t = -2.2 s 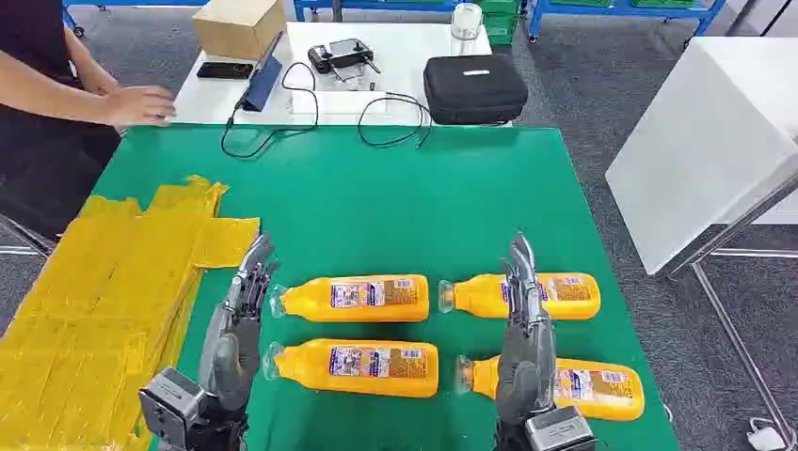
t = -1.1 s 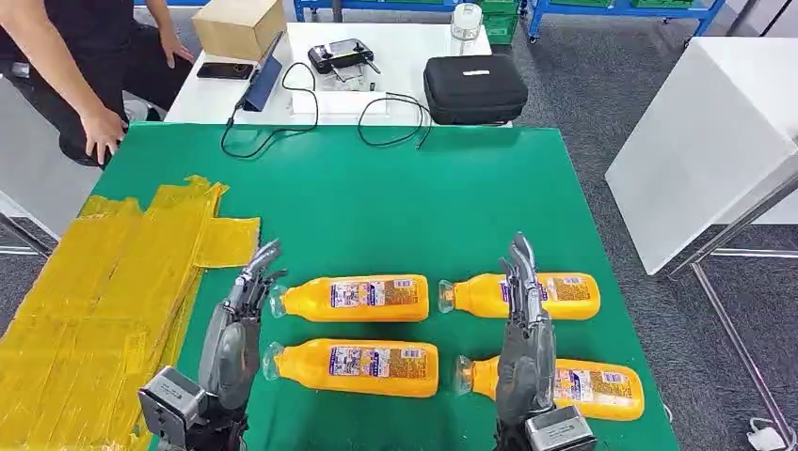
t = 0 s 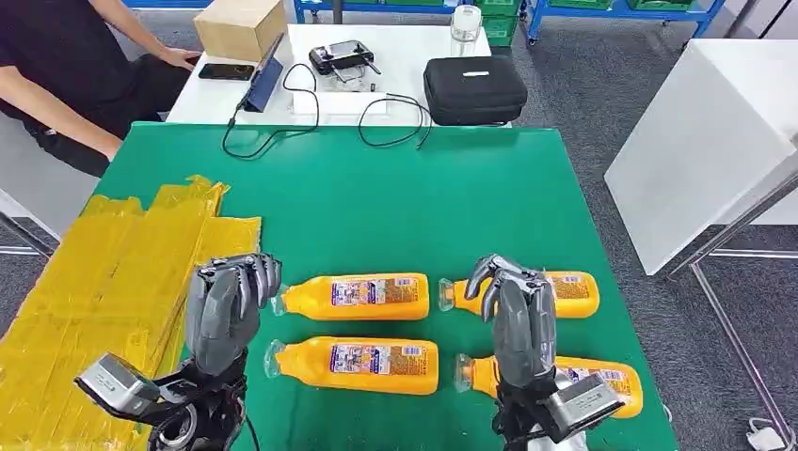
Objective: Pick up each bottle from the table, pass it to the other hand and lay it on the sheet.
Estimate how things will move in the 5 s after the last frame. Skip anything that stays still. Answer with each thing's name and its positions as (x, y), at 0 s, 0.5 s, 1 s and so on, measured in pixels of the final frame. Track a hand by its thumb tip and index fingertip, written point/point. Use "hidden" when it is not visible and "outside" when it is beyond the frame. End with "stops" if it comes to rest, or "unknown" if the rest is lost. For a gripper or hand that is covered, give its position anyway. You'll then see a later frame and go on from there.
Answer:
orange detergent bottle: (554, 384) (554, 384) (554, 384) (554, 384) (554, 384) (554, 384) (554, 384) (554, 384) (554, 384) (547, 375) (541, 366)
left robot hand: (232, 274)/(274, 277) (251, 263)/(289, 232) (162, 308)/(191, 201) (146, 312)/(174, 207) (125, 316)/(154, 211) (101, 320)/(133, 214) (94, 319)/(128, 214) (96, 309)/(133, 206) (98, 299)/(138, 198) (105, 292)/(147, 194) (111, 285)/(155, 189)
right robot hand: (507, 287)/(470, 287) (509, 294)/(501, 202) (454, 389)/(484, 257) (478, 389)/(514, 269) (531, 404)/(558, 293) (603, 430)/(612, 324) (614, 436)/(625, 334) (592, 421)/(601, 330) (571, 406)/(577, 326) (564, 400)/(572, 336) (556, 395)/(566, 346)

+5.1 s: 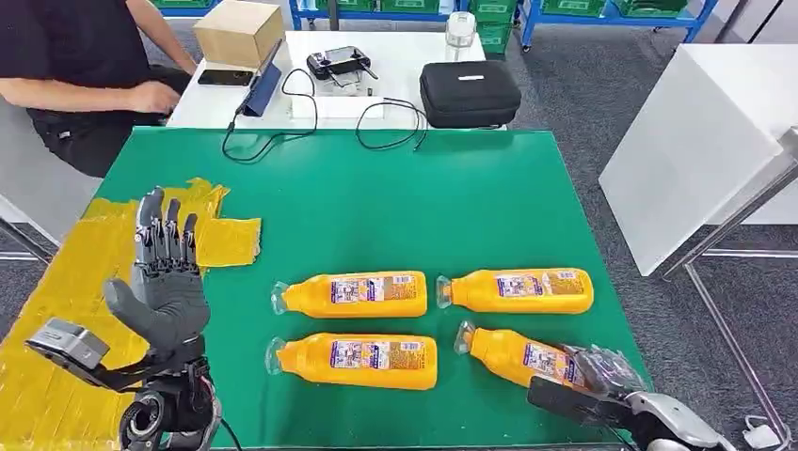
orange detergent bottle: (540, 364) (543, 345) (481, 303) (402, 255) (331, 222) (288, 249) (252, 268) (243, 274) (236, 277) (221, 268) (172, 287)
black smartphone: (226, 77) (228, 72) (217, 65) (204, 56) (196, 51) (209, 56) (221, 59) stops
left robot hand: (112, 284)/(157, 188) (125, 302)/(144, 216) (171, 304)/(177, 219) (226, 304)/(222, 216) (268, 300)/(254, 212) (252, 289)/(235, 209) (233, 279)/(213, 208) (232, 276)/(216, 212) (229, 278)/(208, 232) (226, 267)/(184, 231) (204, 293)/(178, 248)
right robot hand: (555, 394)/(565, 348) (549, 394)/(567, 322) (494, 356)/(509, 280) (427, 309)/(436, 235) (366, 276)/(370, 203) (328, 298)/(329, 224) (299, 314)/(295, 235) (291, 318)/(287, 240) (285, 321)/(282, 240) (294, 321)/(309, 227) (323, 350)/(340, 247)
human hand on the left: (171, 91)/(178, 105) (208, 64)/(223, 71) (206, 57)/(221, 63) (194, 54)/(208, 61) (187, 52)/(200, 60) (198, 52)/(213, 63) (209, 54)/(223, 66) (177, 80)/(182, 93) outside outside outside

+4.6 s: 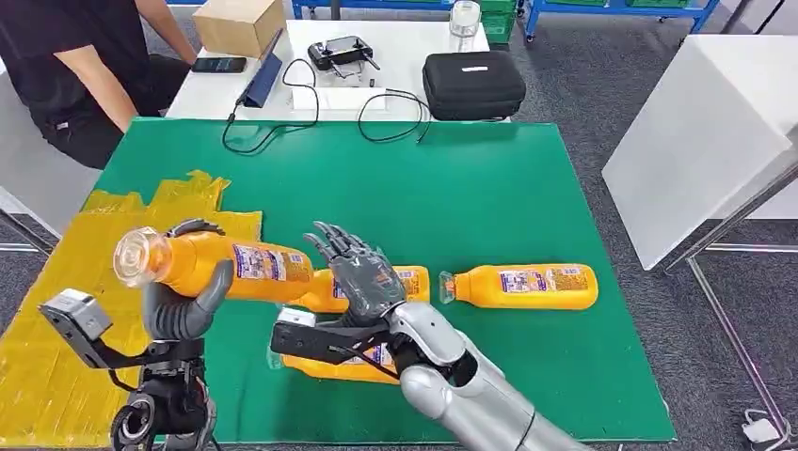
orange detergent bottle: (218, 265) (160, 292) (142, 313) (153, 319) (167, 317) (181, 314) (141, 303) (62, 222) (127, 116) (162, 98) (164, 97)
orange detergent bottle: (358, 355) (358, 355) (358, 355) (358, 355) (358, 355) (358, 355) (348, 344) (340, 335) (340, 335) (327, 318) (339, 307)
left robot hand: (226, 264)/(178, 229) (198, 300)/(178, 252) (189, 327)/(188, 275) (194, 330)/(196, 274) (201, 319)/(199, 257) (208, 307)/(201, 240) (207, 296)/(201, 227) (204, 289)/(199, 219) (193, 287)/(202, 218) (163, 316)/(176, 260) (205, 322)/(186, 262)
right robot hand: (297, 321)/(317, 223) (330, 357)/(345, 253) (349, 382)/(363, 278) (356, 389)/(373, 292) (361, 389)/(382, 302) (367, 389)/(391, 311) (359, 376)/(374, 311) (353, 366)/(359, 310) (350, 365)/(357, 309) (358, 389)/(357, 304) (368, 378)/(372, 292)
human hand on the left: outside outside outside outside outside (150, 255)/(133, 270) (113, 259)/(85, 277) (50, 212)/(27, 253) (131, 145)/(148, 173) (166, 131)/(180, 156) outside

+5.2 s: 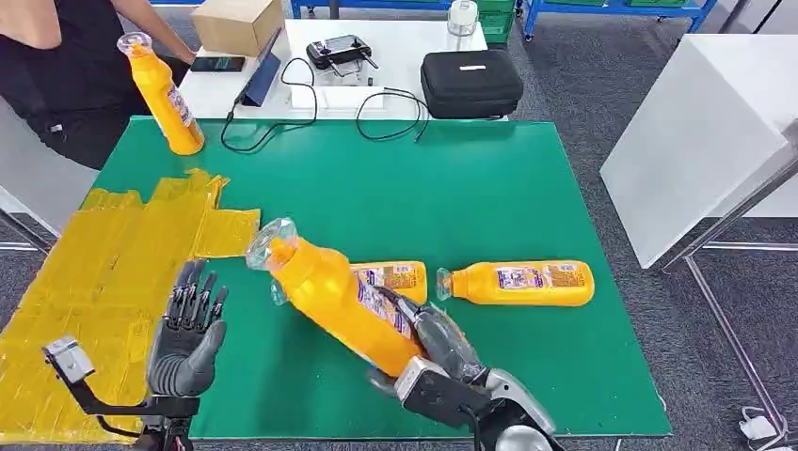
orange detergent bottle: (343, 304) (314, 266) (265, 281) (223, 315) (216, 322) (218, 323) (207, 317) (175, 301) (167, 300) (170, 304) (171, 306)
left robot hand: (219, 324)/(190, 263) (255, 335)/(240, 260) (252, 330)/(232, 271) (235, 320)/(223, 255) (230, 323)/(216, 260) (234, 324)/(219, 278) (227, 316)/(202, 276) (214, 304)/(160, 272) (206, 308)/(154, 268) (199, 318)/(164, 262) (192, 324)/(170, 257)
right robot hand: (372, 375)/(377, 288) (347, 334)/(350, 252) (322, 334)/(309, 258) (292, 362)/(264, 286) (284, 366)/(261, 292) (286, 369)/(263, 295) (296, 371)/(295, 287) (331, 352)/(345, 271) (348, 348)/(367, 266) (355, 351)/(378, 264) (362, 352)/(388, 263)

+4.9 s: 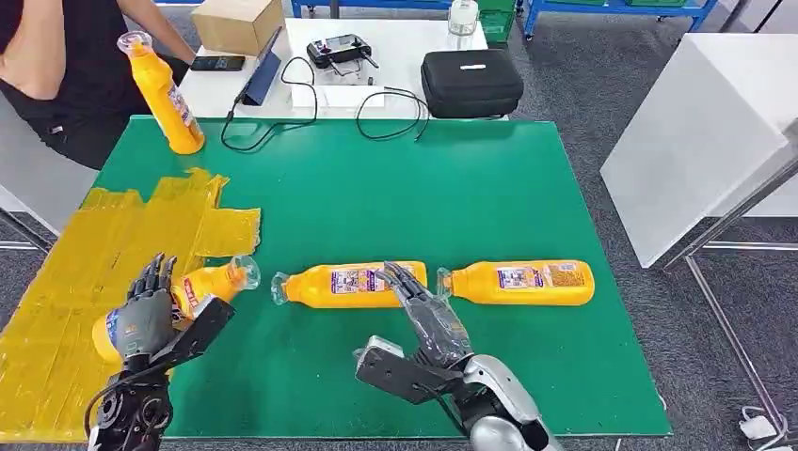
orange detergent bottle: (172, 308) (168, 291) (192, 264) (251, 266) (247, 264) (248, 265) (239, 261) (160, 215) (125, 135) (119, 98) (123, 92)
orange detergent bottle: (353, 285) (354, 285) (357, 285) (357, 285) (357, 285) (357, 285) (357, 285) (357, 285) (348, 296) (340, 294) (333, 282)
left robot hand: (193, 326)/(172, 258) (190, 306)/(157, 253) (199, 287)/(154, 254) (195, 300)/(166, 268) (177, 295)/(150, 253) (133, 253)/(124, 217) (126, 241)/(122, 206) (131, 240)/(130, 204) (136, 236)/(137, 198) (152, 247)/(146, 207) (176, 269)/(157, 227)
right robot hand: (360, 354)/(388, 263) (371, 337)/(392, 260) (372, 318)/(399, 247) (372, 316)/(400, 246) (369, 309)/(398, 239) (373, 286)/(403, 218) (371, 288)/(395, 224) (365, 302)/(379, 247) (361, 318)/(372, 264) (360, 323)/(369, 265) (361, 321)/(366, 256)
human hand on the left: outside (127, 110)/(130, 121) (129, 127)/(132, 140) (123, 126)/(128, 136) (143, 141)/(150, 150) (200, 205)/(207, 223) (213, 243)/(221, 262) (127, 216)/(130, 247) (125, 156)/(132, 182) outside outside

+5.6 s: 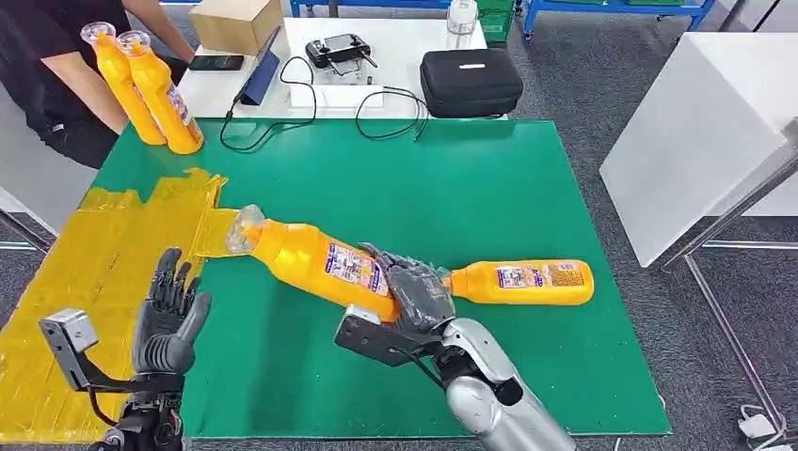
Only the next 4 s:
orange detergent bottle: (324, 267) (307, 262) (291, 261) (268, 267) (219, 297) (211, 301) (208, 300) (201, 295) (162, 290)
left robot hand: (204, 295)/(171, 250) (240, 316)/(213, 253) (253, 317)/(227, 253) (256, 312)/(230, 248) (241, 303)/(220, 232) (234, 304)/(215, 247) (232, 301)/(207, 260) (230, 293)/(192, 256) (186, 315)/(158, 251)
right robot hand: (362, 319)/(363, 245) (350, 313)/(347, 239) (334, 311)/(334, 241) (313, 316)/(314, 249) (283, 343)/(269, 268) (277, 348)/(260, 271) (279, 348)/(268, 269) (299, 350)/(303, 257) (334, 335)/(349, 243)

